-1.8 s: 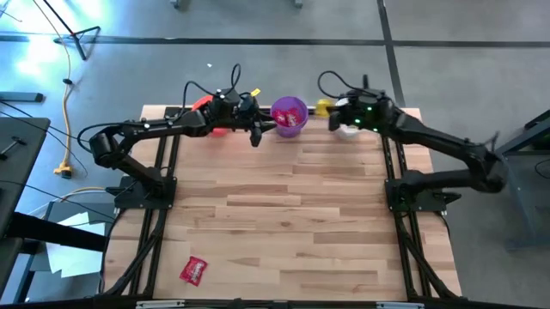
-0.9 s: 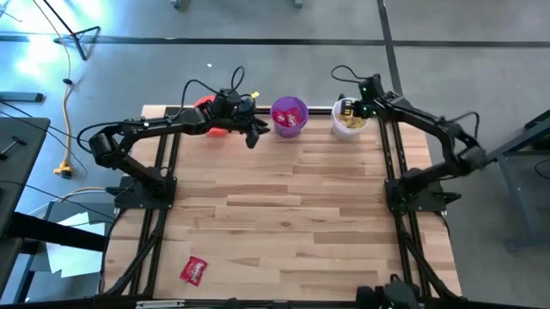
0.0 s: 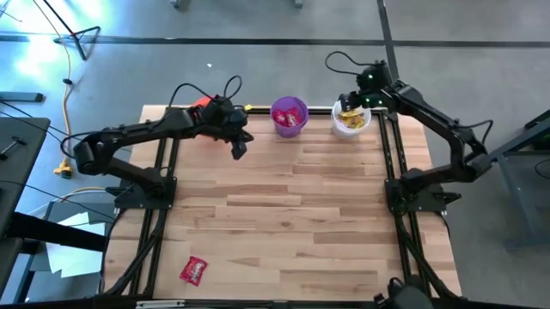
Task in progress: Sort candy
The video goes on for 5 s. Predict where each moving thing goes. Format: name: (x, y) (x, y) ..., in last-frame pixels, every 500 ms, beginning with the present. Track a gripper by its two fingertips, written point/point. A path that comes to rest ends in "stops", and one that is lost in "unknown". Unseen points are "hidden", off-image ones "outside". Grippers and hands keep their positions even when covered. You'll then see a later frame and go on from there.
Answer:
red candy packet: (193, 270) (193, 270) (193, 270) (193, 270) (193, 275) (194, 286) (201, 274) (202, 271) (202, 273) (201, 271) (225, 228)
robot's left gripper: (254, 138)/(254, 138) (239, 165)/(239, 165) (221, 203)/(221, 203) (196, 236)/(196, 237) (192, 250)/(194, 260) (195, 263)/(196, 272) (200, 256)/(200, 256) (204, 253)/(204, 254) (200, 257)/(202, 267) (201, 261)/(201, 263) (233, 215)/(233, 215)
robot's right gripper: (347, 99)/(353, 98) (339, 111)/(339, 111) (328, 132)/(328, 132) (321, 149)/(321, 149) (320, 159)/(320, 159) (318, 159)/(318, 159) (318, 158)/(318, 158) (318, 158)/(318, 158) (318, 159)/(318, 159) (318, 159)/(318, 159) (321, 152)/(321, 152)

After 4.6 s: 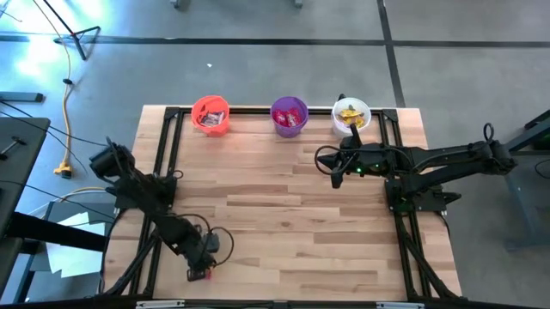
red candy packet: (201, 270) (231, 217) (262, 165) (292, 112) (298, 114) (308, 127) (318, 142) (317, 141) (315, 140) (293, 120) (282, 116)
white bucket: (351, 118) (351, 118) (351, 118) (351, 118) (351, 118) (351, 118) (352, 118) (357, 118) (361, 117) stops
robot's left gripper: (202, 260)/(202, 261) (243, 196)/(243, 196) (275, 119)/(275, 119) (290, 111)/(290, 111) (288, 109)/(292, 111) (289, 110)/(291, 112) (294, 140)/(294, 140) (267, 153)/(267, 153) (252, 156)/(252, 156) stops
robot's right gripper: (318, 159)/(318, 159) (322, 149)/(322, 149) (328, 133)/(328, 133) (332, 126)/(332, 126) (332, 125)/(332, 125) (331, 127)/(331, 127) (322, 148)/(324, 146) (315, 149)/(323, 142) (316, 147)/(317, 146) (297, 123)/(297, 123) (287, 118)/(287, 118)

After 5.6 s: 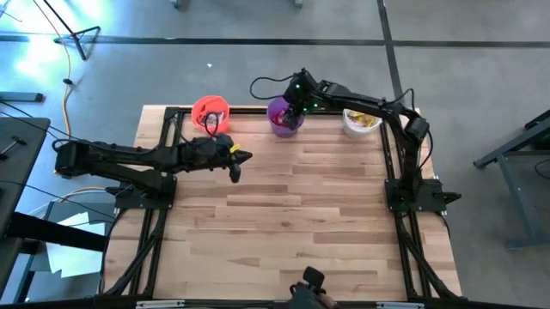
robot's left gripper: (252, 155)/(252, 155) (250, 154)/(250, 154) (240, 159)/(240, 159) (230, 162)/(230, 162) (222, 160)/(222, 160) (216, 159)/(216, 159) (217, 160)/(217, 160) (216, 155)/(216, 155) stops
robot's right gripper: (283, 116)/(288, 109) (294, 116)/(294, 115) (325, 143)/(325, 143) (340, 162)/(340, 162) (347, 165)/(347, 165) (346, 165)/(346, 165) (347, 158)/(347, 158) (347, 156)/(347, 156) stops

